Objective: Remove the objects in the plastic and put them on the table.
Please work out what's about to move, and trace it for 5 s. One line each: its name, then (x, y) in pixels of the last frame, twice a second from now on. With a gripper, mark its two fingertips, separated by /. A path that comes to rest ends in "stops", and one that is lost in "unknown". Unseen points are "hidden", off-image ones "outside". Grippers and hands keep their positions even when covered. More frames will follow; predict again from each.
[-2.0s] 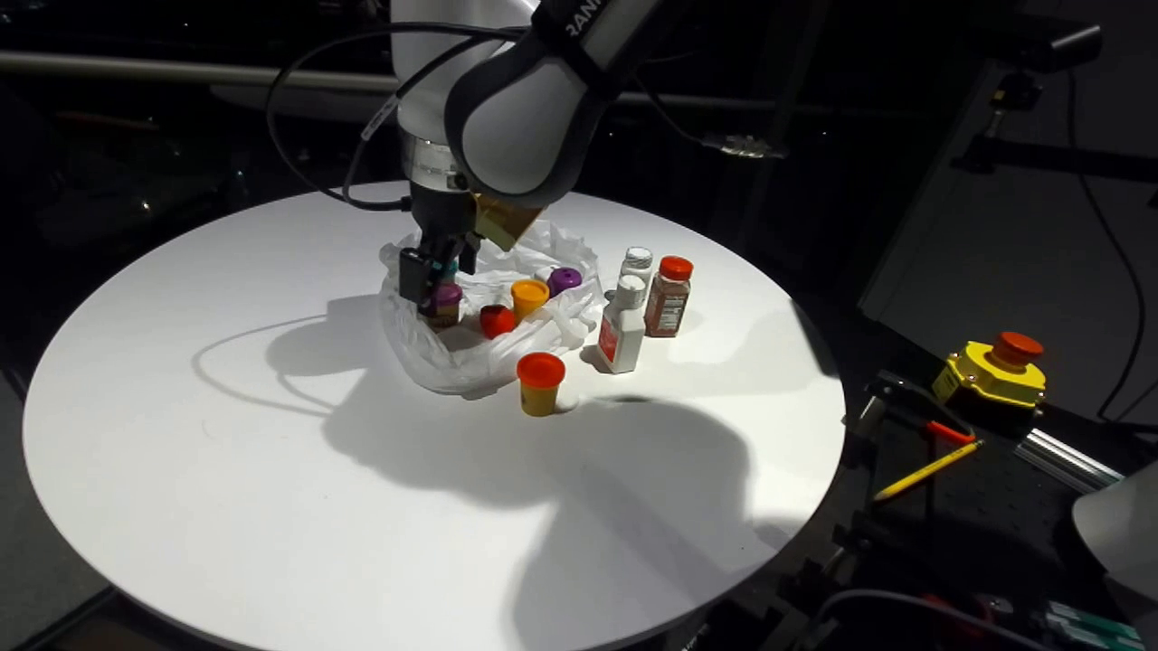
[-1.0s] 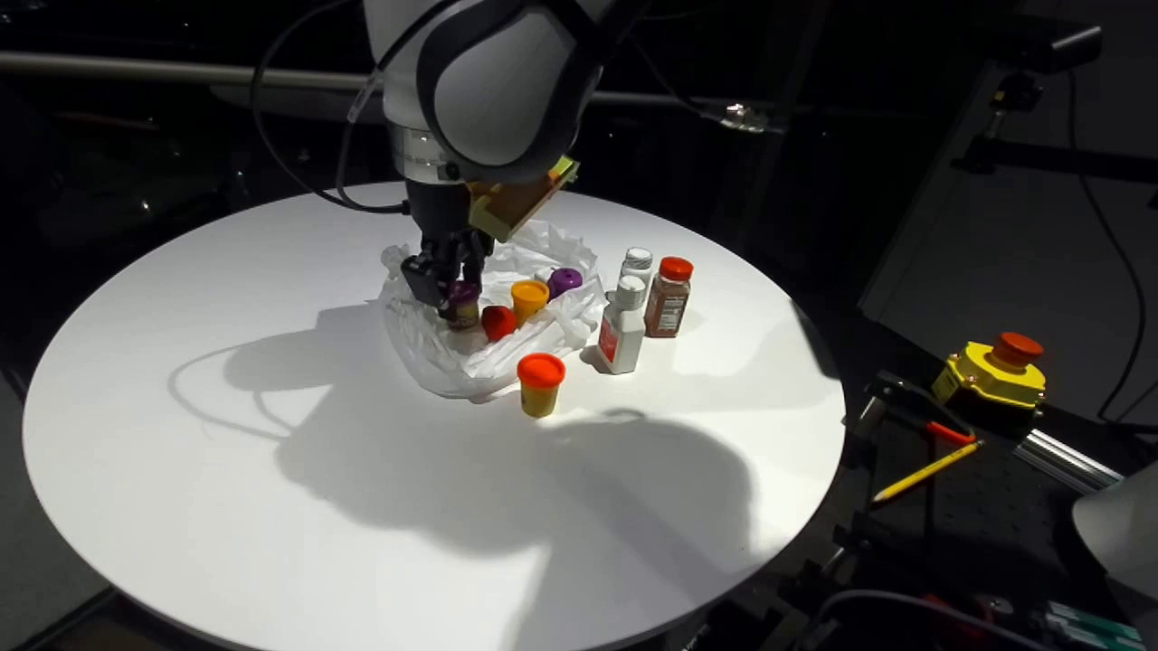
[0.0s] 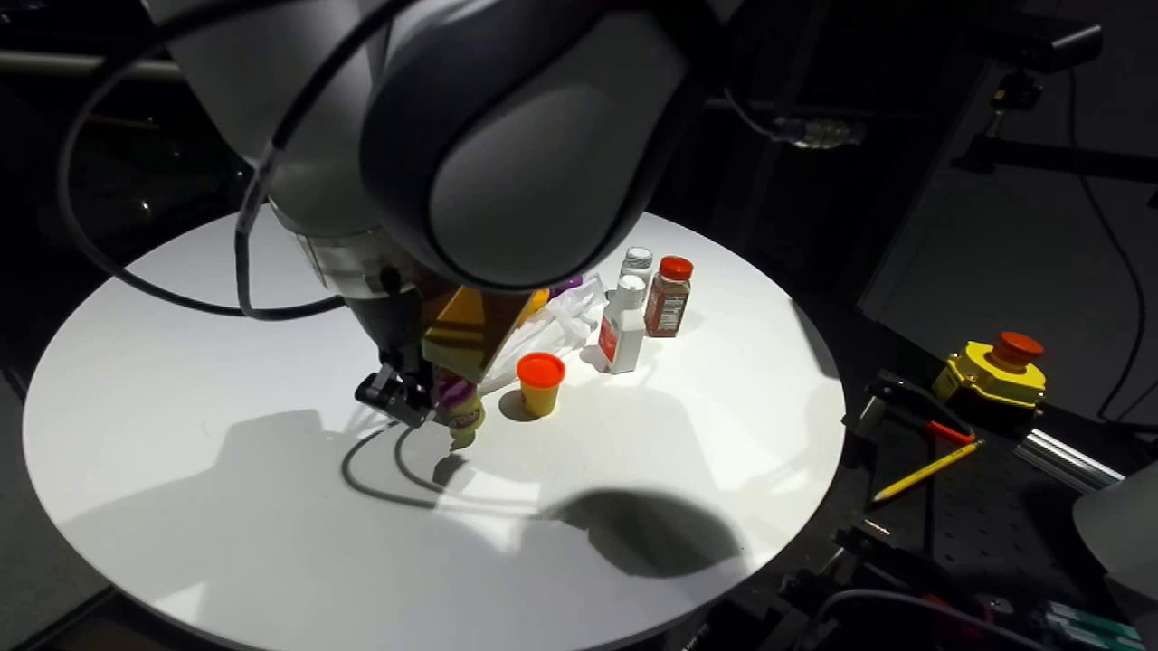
gripper: (468, 374)/(441, 416) (456, 376)/(419, 427) (478, 324)/(430, 393) (512, 225)/(481, 280) (475, 226)/(453, 269) (436, 263)/(416, 308) (437, 252)/(415, 298) (455, 238)/(432, 282) (461, 234)/(435, 274) (452, 246)/(427, 283) (447, 264)/(430, 289)

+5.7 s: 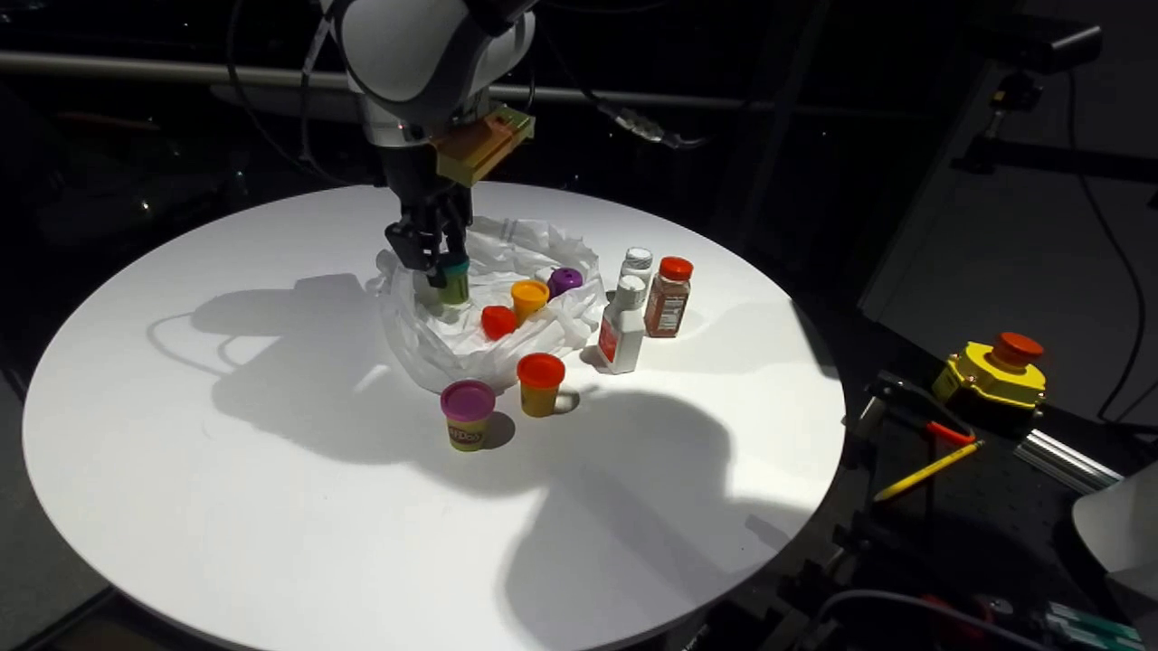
Play-Doh tub with teal lid: (451, 278) (473, 298) (507, 349) hidden (549, 423) stops
gripper: (459, 261)/(441, 283) (477, 260)/(449, 291) (545, 366)/(516, 409) (572, 429)/(540, 470) (570, 388)/(527, 432) (598, 357)/(543, 423) (588, 201)/(538, 251) (535, 227)/(492, 267) (529, 270)/(481, 304) (537, 270)/(486, 301) (542, 269)/(490, 297)

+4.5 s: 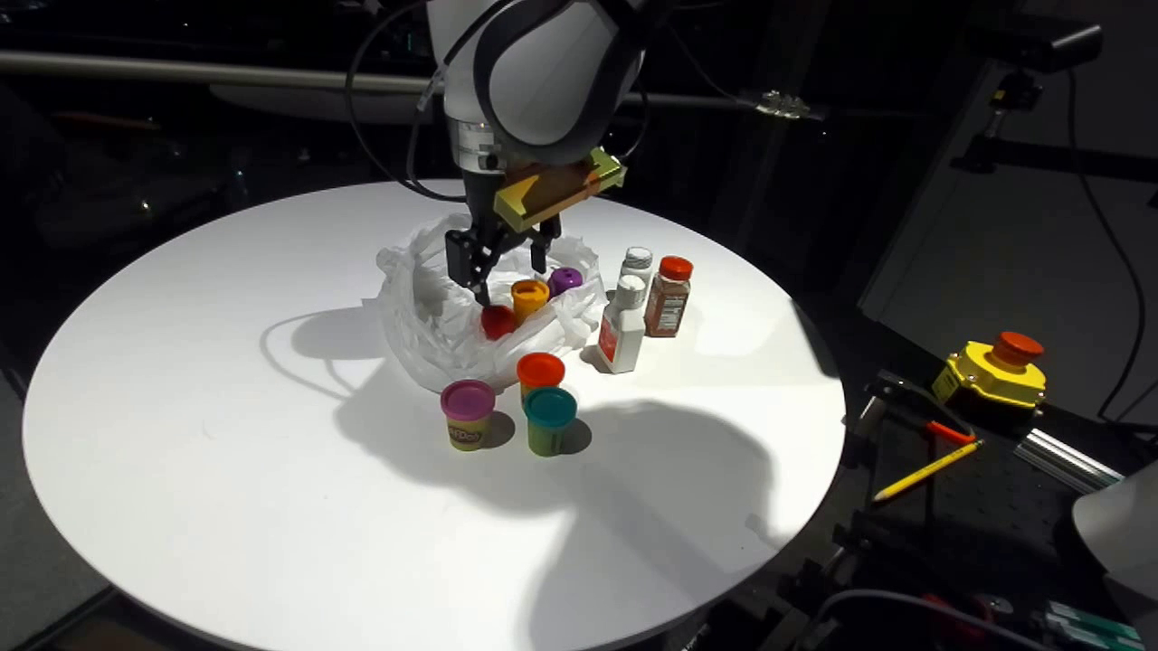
Play-Doh tub with yellow-orange lid: (530, 302) (530, 302) (530, 302) (530, 302) (530, 302) (535, 302) (543, 285) (547, 238) (548, 258) (546, 327) hidden
gripper: (537, 270)/(486, 301) (542, 268)/(490, 297) (546, 281)/(493, 307) (545, 281)/(491, 306) (540, 287)/(485, 307) (545, 299)/(501, 310) (556, 297)/(527, 302) (559, 224)/(527, 232) (554, 249)/(519, 266) (563, 329)/(528, 349) (571, 337)/(533, 351)

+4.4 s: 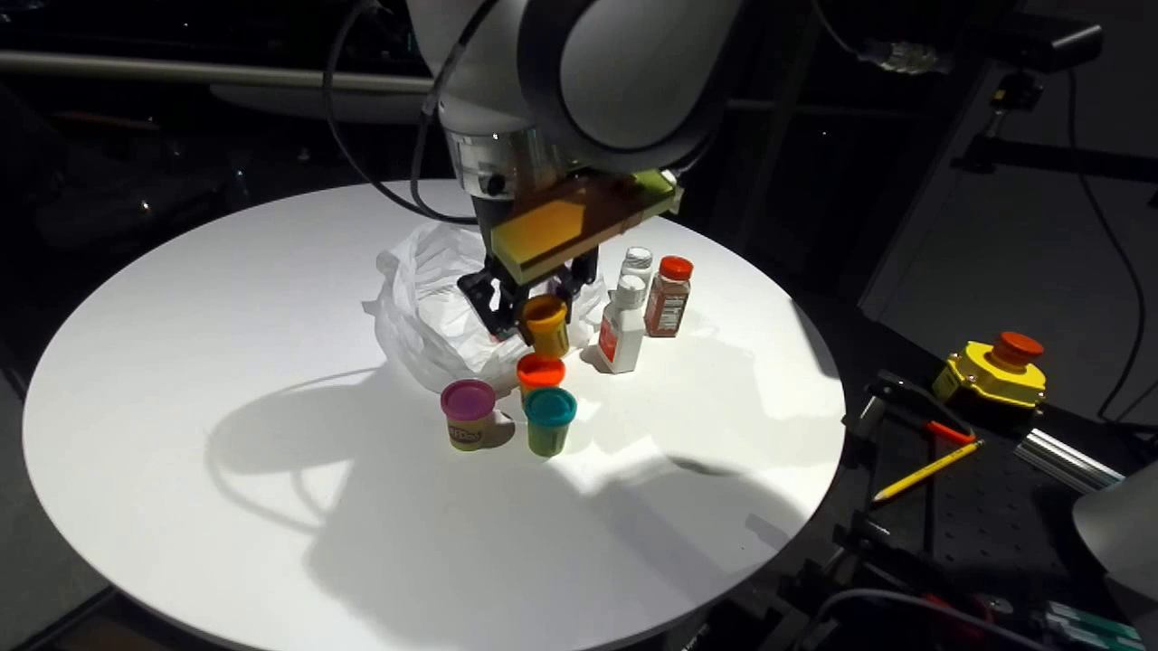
Play-Doh tub with yellow-orange lid: (546, 327) hidden hidden hidden (612, 382) stops
gripper: (561, 319)/(527, 339) (567, 337)/(530, 352) (582, 318)/(543, 328) (598, 328)/(558, 338) (625, 375)/(590, 386) (658, 362)/(598, 394) (575, 246)/(522, 295) (524, 226)/(482, 273) (521, 226)/(479, 274) (520, 232)/(478, 279) (522, 266)/(481, 314)

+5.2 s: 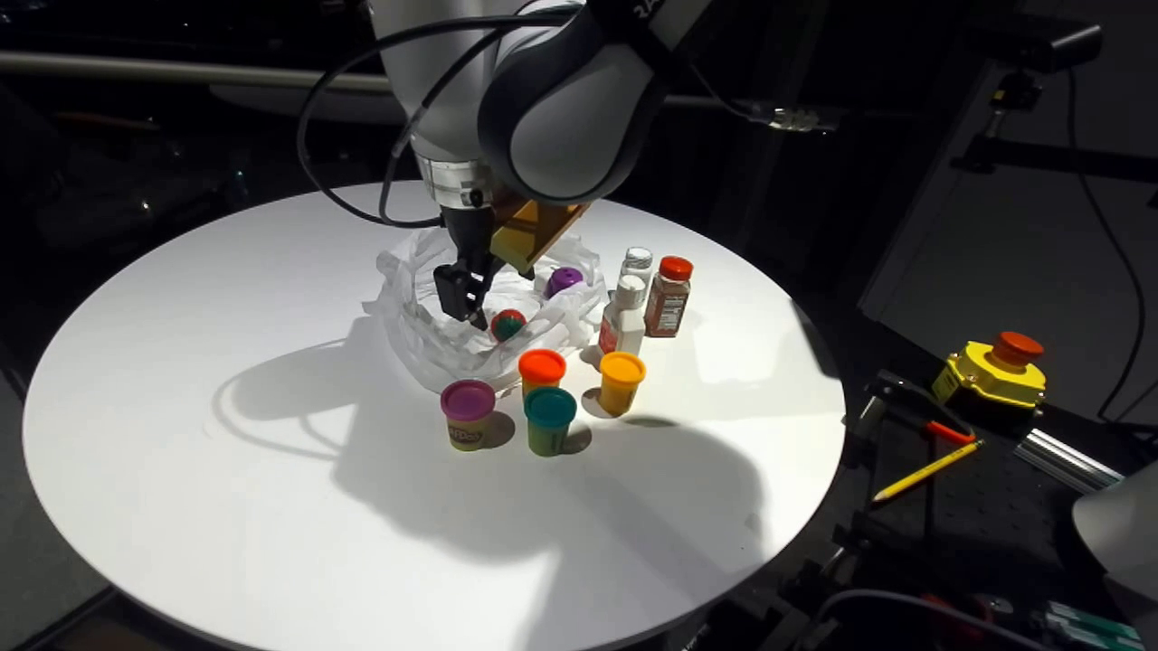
red toy strawberry: (508, 325) (508, 325) (517, 323) (525, 324) (527, 325) (524, 324) (517, 322) (514, 292) (589, 260) (711, 286) (707, 324)
gripper: (524, 276)/(481, 323) (524, 291)/(477, 332) (518, 303)/(491, 324) (533, 301)/(509, 318) (538, 299)/(489, 331) (551, 317)/(502, 350) (538, 322)/(509, 340) (524, 285)/(491, 305) (605, 238)/(571, 266) (741, 281)/(713, 312) (749, 312)/(724, 335)

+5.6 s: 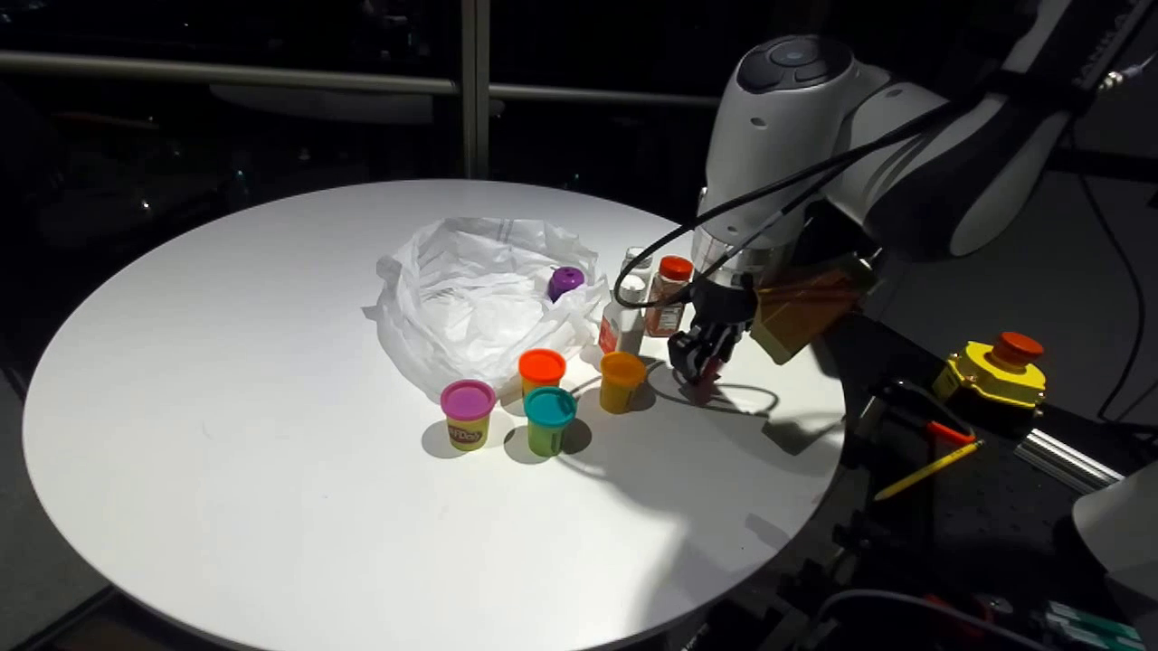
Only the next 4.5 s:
red toy strawberry: (704, 369) (687, 367) (680, 366) (673, 366) (667, 365) (658, 361) (660, 361) stops
purple plastic toy: (565, 289) (565, 289) (565, 289) (565, 289) (565, 289) (565, 289) (565, 289) (566, 289) (562, 278) (561, 262)
gripper: (718, 358)/(692, 380) (707, 304)/(662, 340) (637, 207)/(583, 250) (554, 213)/(505, 255) (559, 235)/(511, 270) (573, 249)/(526, 280) (580, 260)/(532, 288) (578, 269)/(544, 287) (577, 271)/(551, 285) (567, 236)/(539, 256)

